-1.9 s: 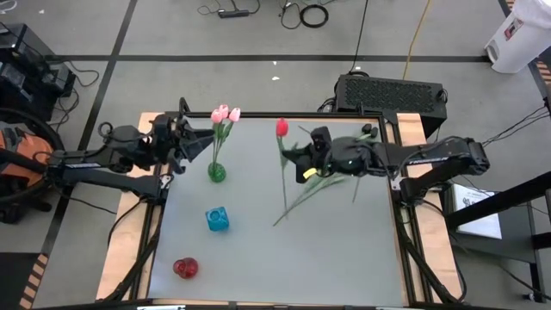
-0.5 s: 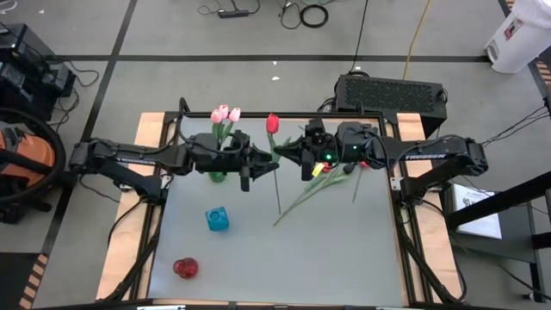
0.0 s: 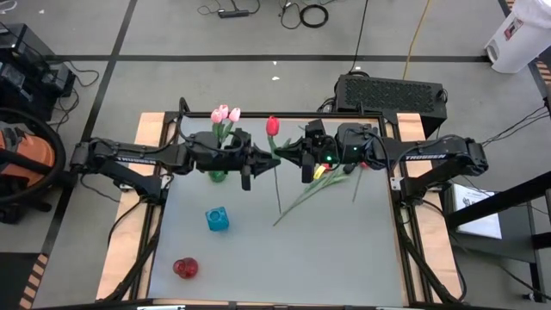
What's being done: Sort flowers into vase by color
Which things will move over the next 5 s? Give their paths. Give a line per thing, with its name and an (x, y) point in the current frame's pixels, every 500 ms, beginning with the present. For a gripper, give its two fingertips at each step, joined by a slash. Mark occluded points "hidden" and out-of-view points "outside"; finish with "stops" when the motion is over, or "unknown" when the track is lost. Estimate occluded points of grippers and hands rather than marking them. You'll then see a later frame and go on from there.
red tulip: (275, 159) (270, 156) (232, 146) (210, 163) (203, 173) (207, 180) (215, 192) (222, 203) (224, 199) stops
robot's left gripper: (279, 158)/(279, 162) (273, 158)/(273, 158) (237, 149)/(237, 150) (213, 163)/(213, 163) (207, 178)/(207, 178) (211, 181)/(211, 182) (217, 193)/(218, 194) (218, 209)/(219, 211) (216, 208)/(219, 217) (205, 204)/(208, 212) (195, 169)/(198, 177)
robot's right gripper: (275, 151)/(275, 151) (274, 153)/(275, 149) (276, 157)/(278, 150) (278, 148)/(283, 141) (279, 149)/(284, 142) (279, 149)/(284, 142) (279, 149)/(284, 143) (280, 150)/(284, 143) (280, 150)/(284, 144) (280, 156)/(284, 149) (285, 168)/(290, 162)

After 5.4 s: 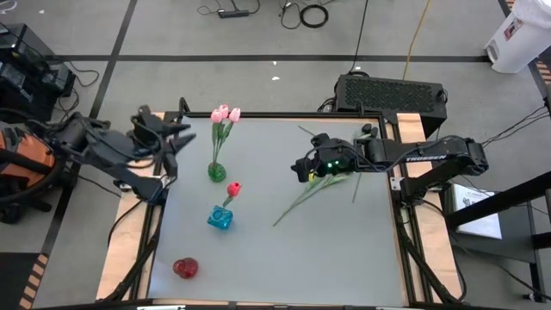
robot's left gripper: (190, 125)/(195, 134) (183, 102)/(190, 111) stops
robot's right gripper: (292, 168)/(299, 166) (292, 178)/(301, 178) (298, 187)/(307, 188) (307, 188)/(316, 189) (308, 180)/(317, 182) (309, 183)/(318, 185) (306, 184)/(315, 186) (304, 185)/(313, 187) (309, 187)/(316, 188) (311, 187)/(311, 187) (304, 186)/(304, 186)

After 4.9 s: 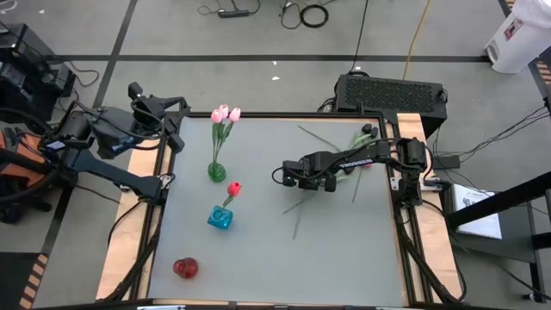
red tulip: (303, 195) (299, 190) (291, 168) (282, 145) (277, 136) (272, 130) (272, 136) (271, 139) (271, 139) (271, 139) (271, 129)
robot's left gripper: (182, 98)/(189, 107) (182, 98)/(189, 107) (182, 98)/(190, 107) (192, 108)/(198, 117) (213, 117)/(215, 127) (245, 127)/(247, 137) (270, 131)/(271, 140) (273, 131)/(273, 139) (272, 130)/(273, 138) (273, 132)/(273, 133) (271, 125)/(271, 125)
robot's right gripper: (306, 186)/(306, 186) (300, 184)/(300, 184) (299, 168)/(299, 168) (286, 142)/(286, 142) (272, 128)/(272, 128) (271, 125)/(271, 125) (269, 141)/(269, 141) (269, 144)/(269, 144) (269, 144)/(269, 143) (269, 143)/(269, 143) (269, 144)/(270, 136)

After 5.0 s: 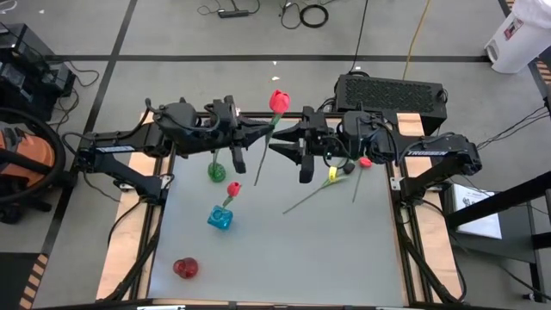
red tulip: (271, 129) (230, 120) (166, 117) (133, 124) (173, 158) (185, 158) (211, 164) (219, 169) (224, 174) (225, 180) (228, 189)
robot's left gripper: (271, 125)/(271, 125) (236, 111)/(236, 111) (169, 112)/(169, 112) (127, 118)/(127, 118) (174, 152)/(174, 152) (187, 153)/(187, 153) (212, 159)/(212, 159) (222, 167)/(222, 167) (226, 169)/(226, 169) (227, 177)/(227, 178) (227, 182)/(226, 187)
robot's right gripper: (269, 144)/(270, 136) (270, 146)/(273, 135) (272, 138)/(277, 129) (274, 134)/(279, 124) (275, 135)/(280, 126) (279, 163)/(282, 154) (277, 177)/(280, 167) stops

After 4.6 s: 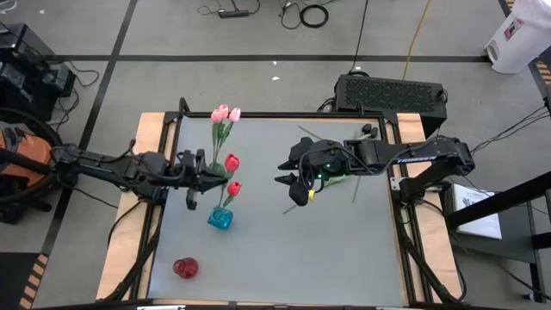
red tulip: (226, 182) (228, 191) stops
robot's left gripper: (227, 179)/(227, 181) (226, 185)/(225, 192) (216, 194)/(214, 198) (208, 166)/(203, 171) (181, 118)/(179, 127) (181, 111)/(182, 120) (192, 123)/(194, 132) (201, 131)/(204, 139) (200, 127)/(203, 136) (201, 124)/(204, 132) (207, 127)/(210, 135)
robot's right gripper: (275, 178)/(278, 169) (276, 178)/(279, 168) (279, 179)/(281, 169) (284, 176)/(287, 166) (312, 166)/(318, 159) (352, 156)/(359, 149) (359, 151)/(365, 143) (360, 157)/(366, 151) (359, 160)/(366, 156) (355, 164)/(361, 159) (353, 163)/(359, 157)

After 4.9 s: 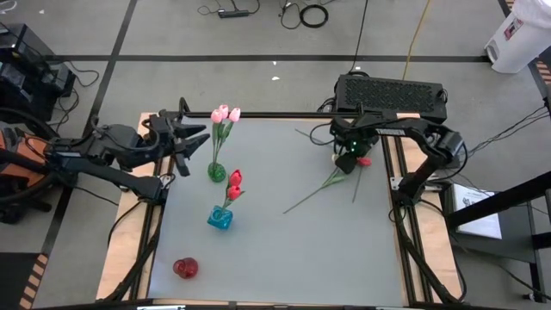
red tulip: (337, 149) (339, 148) (336, 144) (324, 137) (312, 130) (300, 128) (287, 129) (278, 130) stops
robot's left gripper: (206, 127)/(210, 135) (207, 127)/(210, 135) (207, 128)/(210, 136) (198, 119)/(202, 129) (199, 116)/(202, 127) (224, 117)/(223, 126) (240, 110)/(238, 117) (254, 120)/(252, 126) (269, 119)/(267, 125) (276, 124)/(273, 130) (279, 126)/(277, 131)
robot's right gripper: (353, 162)/(359, 157) (356, 161)/(357, 160) (359, 159)/(359, 158) (350, 144)/(350, 144) (324, 145)/(324, 145) (308, 160)/(308, 160) (292, 163)/(292, 163) (283, 159)/(283, 159) (284, 161)/(284, 161) stops

